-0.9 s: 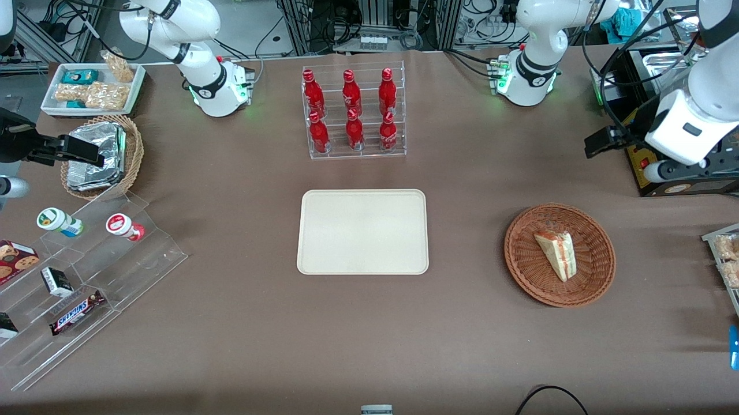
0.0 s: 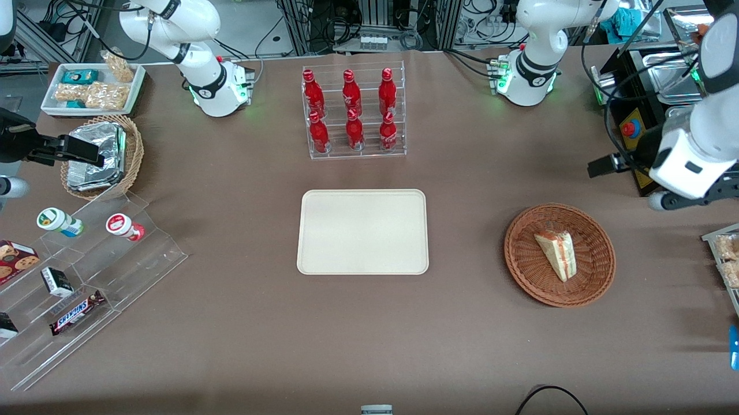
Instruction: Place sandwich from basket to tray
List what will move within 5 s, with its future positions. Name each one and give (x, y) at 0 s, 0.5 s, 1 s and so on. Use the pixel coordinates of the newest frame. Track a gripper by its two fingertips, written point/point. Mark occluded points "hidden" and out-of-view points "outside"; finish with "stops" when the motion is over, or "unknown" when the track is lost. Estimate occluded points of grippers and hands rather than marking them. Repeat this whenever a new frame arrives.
wedge sandwich: (558, 252) (558, 252) (558, 252) (558, 252) (558, 252) (558, 252) (535, 248) (483, 239) (393, 220) (367, 221) (367, 223)
gripper: (592, 173)/(635, 162) (582, 213)/(617, 198) (568, 231)/(597, 213) (553, 251)/(577, 233) (547, 250)/(571, 233) (549, 246)/(562, 236) (556, 248)/(561, 244) (478, 218)/(484, 216) (394, 196)/(401, 196) (364, 201)/(374, 200) (349, 215)/(378, 208)

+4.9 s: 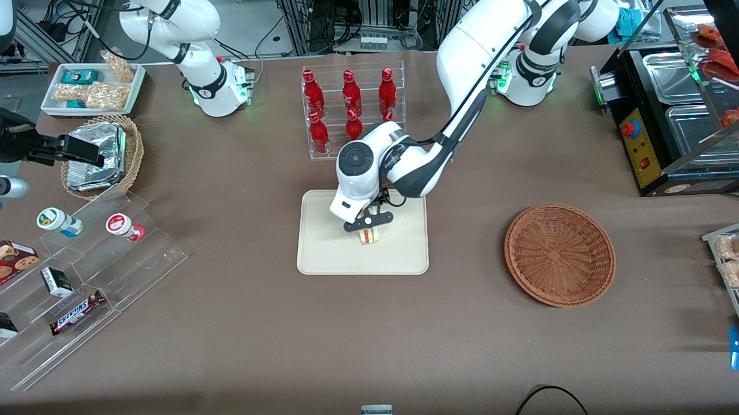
gripper: (350, 213)/(376, 207) (376, 223)/(409, 213) (494, 198)/(535, 187) (587, 169)/(630, 159) (604, 151)/(650, 143) (602, 145)/(648, 137) (597, 136)/(643, 129) (595, 138)/(640, 131) (598, 140)/(644, 132) (593, 154)/(637, 145) (594, 160)/(638, 150)

